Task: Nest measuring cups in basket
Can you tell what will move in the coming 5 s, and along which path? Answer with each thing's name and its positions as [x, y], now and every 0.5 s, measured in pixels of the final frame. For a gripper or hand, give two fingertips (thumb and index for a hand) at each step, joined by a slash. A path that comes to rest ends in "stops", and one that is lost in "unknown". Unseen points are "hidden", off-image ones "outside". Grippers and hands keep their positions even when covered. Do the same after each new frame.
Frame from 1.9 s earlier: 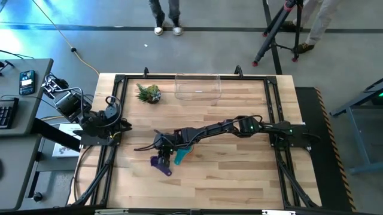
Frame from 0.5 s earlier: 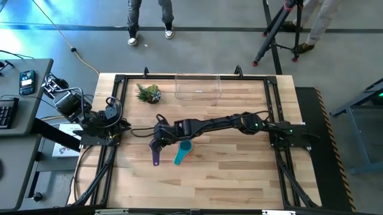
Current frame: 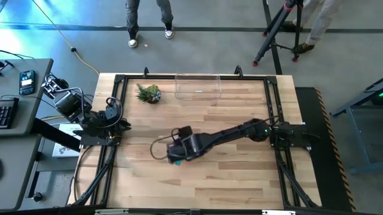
purple measuring cup: [178, 150] [183, 151] [183, 150] [183, 150] [183, 150] [183, 150] [183, 150] [183, 150] [183, 150] [185, 151] [190, 153]
robot's left gripper: [131, 126]/[131, 128] [131, 126]/[131, 128] [131, 126]/[131, 128] [131, 126]/[131, 128] [131, 126]/[131, 128] [131, 126]/[131, 128] [132, 123]/[132, 126] [133, 117]/[134, 119] stops
robot's right gripper: [183, 140]/[183, 140] [190, 142]/[190, 142] [190, 143]/[190, 143] [190, 143]/[190, 143] [187, 143]/[189, 143] [188, 144]/[192, 143] [167, 148]/[170, 146] [162, 141]/[164, 138] [172, 151]/[173, 148] [178, 150]/[179, 147] [184, 158]/[185, 155]

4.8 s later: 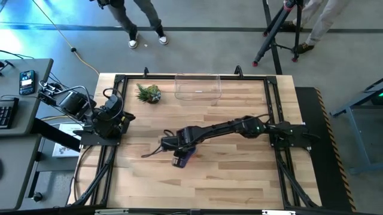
purple measuring cup: [187, 153] [193, 153] [199, 154] [202, 154] [203, 154] [203, 154] [203, 154] [203, 154] [203, 154] hidden hidden
teal measuring cup: [188, 153] [193, 153] [199, 154] [202, 154] [202, 154] [202, 154] [202, 154] [202, 154] [202, 154] hidden hidden
coral measuring cup: [189, 152] [194, 153] [199, 153] [202, 153] [202, 153] hidden hidden hidden hidden hidden hidden
robot's right gripper: [179, 154]/[180, 151] [193, 162]/[194, 159] [192, 160]/[193, 157] [191, 147]/[193, 144] [195, 152]/[202, 147] [200, 157]/[212, 151] [200, 163]/[211, 156] [200, 164]/[210, 157] [201, 163]/[208, 159] stops

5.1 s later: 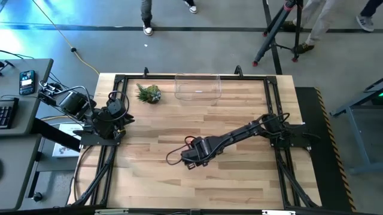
purple measuring cup: hidden hidden hidden hidden [193, 73] [196, 83] [198, 88] stops
teal measuring cup: hidden hidden hidden [192, 66] [192, 72] [194, 85] [197, 90] stops
coral measuring cup: hidden hidden hidden [191, 71] [190, 74] [193, 86] [196, 91] stops
hand on the right: outside outside outside outside [215, 213]/[217, 206] [217, 212]/[218, 206] [218, 212]/[219, 205] [217, 211]/[219, 203] [214, 208]/[219, 201] [219, 207]/[225, 202] outside
robot's left gripper: [134, 118]/[135, 120] [134, 117]/[135, 119] [134, 114]/[135, 117] [135, 109]/[136, 112] [134, 105]/[136, 108] [134, 105]/[136, 107] [134, 106]/[136, 108] [134, 106]/[136, 108] [134, 106]/[136, 108] stops
robot's right gripper: [200, 160]/[204, 158] [195, 148]/[200, 145] [192, 118]/[196, 115] [196, 83]/[199, 79] [198, 79]/[200, 75] [203, 90]/[203, 86] [205, 93]/[206, 89] [206, 95]/[207, 91] [204, 97]/[205, 89] [206, 92]/[207, 84] [204, 88]/[208, 80]

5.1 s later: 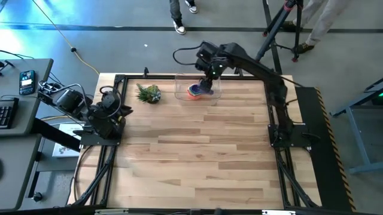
robot's left gripper: [132, 109]/[134, 111] [134, 114]/[134, 116] [144, 130]/[144, 132] [149, 139]/[148, 141] [154, 134]/[153, 136] [155, 128]/[155, 130] [155, 124]/[155, 126] stops
robot's right gripper: [202, 87]/[206, 79] [198, 94]/[204, 85] [209, 110]/[212, 102] [234, 110]/[234, 101] [254, 113]/[253, 105] [248, 118]/[247, 109] [241, 123]/[241, 114] stops

